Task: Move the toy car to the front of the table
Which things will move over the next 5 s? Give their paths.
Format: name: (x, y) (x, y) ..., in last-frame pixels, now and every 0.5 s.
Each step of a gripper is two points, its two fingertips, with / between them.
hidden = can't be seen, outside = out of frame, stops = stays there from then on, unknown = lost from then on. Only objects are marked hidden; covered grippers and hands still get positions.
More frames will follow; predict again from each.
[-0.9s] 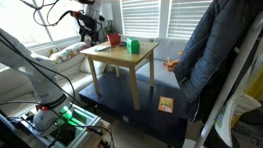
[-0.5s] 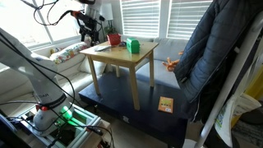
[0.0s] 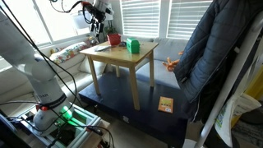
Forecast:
small dark toy car: (123, 44) (123, 44) (123, 44) (123, 44) (123, 44) (123, 44) (123, 44) (123, 44) (123, 43) (122, 41) (122, 38)
gripper: (97, 37)/(92, 32) (107, 34)/(106, 30) (114, 37)/(117, 33) (116, 39)/(120, 36) (117, 39)/(121, 36) (119, 40)/(125, 38) (121, 42)/(126, 40) (121, 43)/(126, 42) (122, 44)/(124, 43) (122, 42)/(124, 42) (121, 39)/(123, 38)

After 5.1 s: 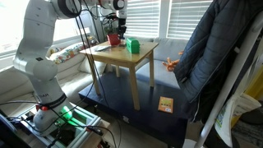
small dark toy car: (122, 38) (120, 39) (118, 41) (118, 43) (121, 45) (121, 45) (121, 46) (121, 48) (122, 50) (123, 52) (123, 52)
gripper: (120, 39)/(122, 38) (116, 39)/(119, 38) (115, 41)/(118, 40) (117, 44)/(120, 43) (120, 46)/(123, 45) (120, 46)/(123, 45) (119, 47)/(123, 46) (119, 49)/(123, 48) (120, 51)/(124, 50) (119, 51)/(126, 50) (114, 47)/(124, 44)

